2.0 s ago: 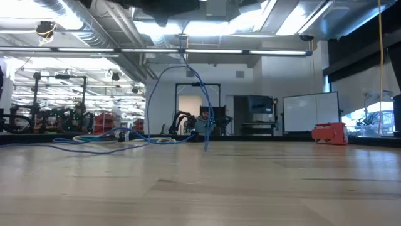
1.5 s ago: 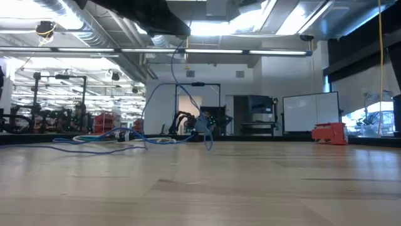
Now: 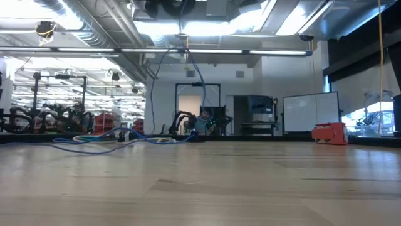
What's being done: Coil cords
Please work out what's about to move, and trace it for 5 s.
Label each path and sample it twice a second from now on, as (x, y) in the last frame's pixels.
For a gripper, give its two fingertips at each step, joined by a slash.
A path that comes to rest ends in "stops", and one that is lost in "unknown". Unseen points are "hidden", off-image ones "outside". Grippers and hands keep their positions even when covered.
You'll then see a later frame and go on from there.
blue cord: (149, 100) (145, 107) (140, 113) (136, 117) (126, 118) (118, 121) (108, 118) (102, 114) (102, 113) (109, 122) (117, 133)
black spool: (178, 3) (168, 1) (160, 0) hidden hidden hidden hidden hidden hidden hidden hidden
robot's left gripper: outside outside outside (191, 23)/(191, 23) (176, 50)/(176, 50) (152, 93)/(152, 93) (121, 130)/(121, 130) (85, 153)/(85, 153) (84, 155)/(84, 155) (89, 149)/(87, 149) (92, 99)/(89, 96)

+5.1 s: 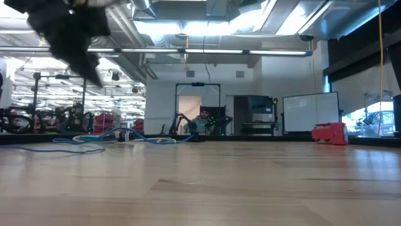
blue cord: (119, 135) (144, 133) (160, 131) (164, 131) (167, 131) (168, 131) (169, 131) (169, 131) (169, 131) (167, 131) (160, 131)
black spool: hidden (224, 1) (195, 9) (187, 20) (185, 24) (185, 22) (185, 23) (184, 23) (184, 23) (184, 19) (191, 4)
robot's left gripper: (105, 86)/(102, 81) (163, 16)/(161, 11) (176, 30)/(176, 24) (190, 36)/(191, 31) (202, 45)/(204, 38) (207, 38)/(207, 30) (209, 49)/(209, 44) (211, 57)/(212, 53) (213, 60)/(213, 57) (212, 65)/(212, 64) (193, 84)/(193, 84)
robot's right gripper: outside outside (204, 10)/(205, 10) (194, 24)/(194, 24) (194, 25)/(194, 25) (194, 25)/(194, 25) (194, 26)/(194, 26) (194, 25)/(194, 26) (194, 26)/(194, 27) (194, 23)/(194, 24) outside

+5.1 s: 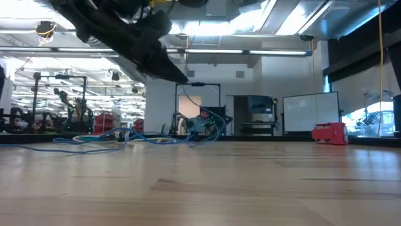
blue cord: (158, 131) (148, 125) (150, 119) (157, 114) (151, 112) (145, 111) (130, 116) (105, 113) (125, 116) (141, 116) (141, 119)
black spool: (193, 0) (204, 22) (199, 23) (188, 15) hidden hidden hidden (192, 24) (177, 28) (174, 13) hidden
robot's left gripper: (187, 81)/(187, 81) (164, 38)/(164, 38) (186, 6)/(186, 5) (204, 26)/(204, 25) (204, 25)/(204, 24) (203, 29)/(203, 29) (171, 35)/(171, 35) (160, 6)/(160, 6) (185, 10)/(185, 10) (192, 14)/(192, 14) (192, 13)/(192, 13)
robot's right gripper: outside (218, 19)/(218, 19) (201, 42)/(202, 42) (191, 13)/(192, 13) outside outside outside (202, 22)/(202, 21) (189, 25)/(190, 25) (185, 8)/(186, 8) outside

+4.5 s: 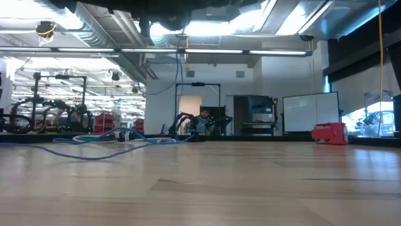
blue cord: (141, 116) (141, 119) (147, 121) (139, 118) (120, 111) (113, 110) (128, 116) (122, 113) (123, 112) stops
black spool: (174, 13) hidden hidden hidden (184, 0) (177, 22) (168, 14) hidden hidden hidden hidden
robot's left gripper: (192, 14)/(192, 14) (192, 13)/(192, 13) (191, 18)/(191, 17) (179, 37)/(179, 37) (144, 13)/(144, 12) outside outside (185, 0)/outside (186, 10)/(186, 10) (188, 50)/(188, 49) (174, 28)/(174, 27)
robot's right gripper: (185, 8)/(186, 8) outside outside outside outside (190, 23)/(191, 23) (181, 19)/(182, 19) outside outside outside outside

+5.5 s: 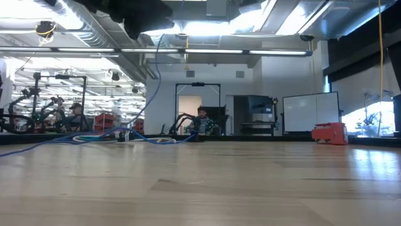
blue cord: (128, 116) (130, 116) (131, 121) (142, 122) (144, 122) (144, 122) (135, 122) (124, 122) (118, 122) (121, 122) (121, 122)
robot's left gripper: (175, 25)/(173, 15) (178, 35)/(179, 29) (158, 67)/(158, 67) (150, 78)/(148, 76) (170, 19)/(168, 11) (193, 15)/(194, 9) (197, 11)/(197, 11) (170, 2)/(170, 2) (136, 48)/(136, 48) (145, 53)/(146, 54) (150, 8)/(148, 3)

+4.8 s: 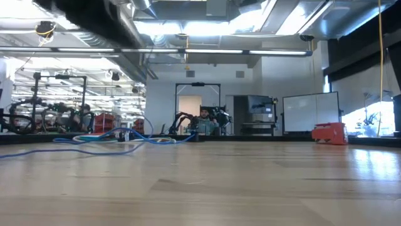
blue cord: (122, 122) (120, 121) (118, 119) (121, 119) (123, 119) (123, 119) (132, 121) (136, 121) (138, 122) (137, 122) (134, 122)
robot's left gripper: (143, 48)/(140, 48) outside (186, 7)/(188, 2) (185, 16)/(186, 11) (181, 13)/(180, 6) (185, 33)/(184, 26) (187, 28)/(186, 21) (199, 11)/(199, 2) (195, 23)/(196, 15) (199, 20)/(201, 12) (201, 17)/(202, 13)

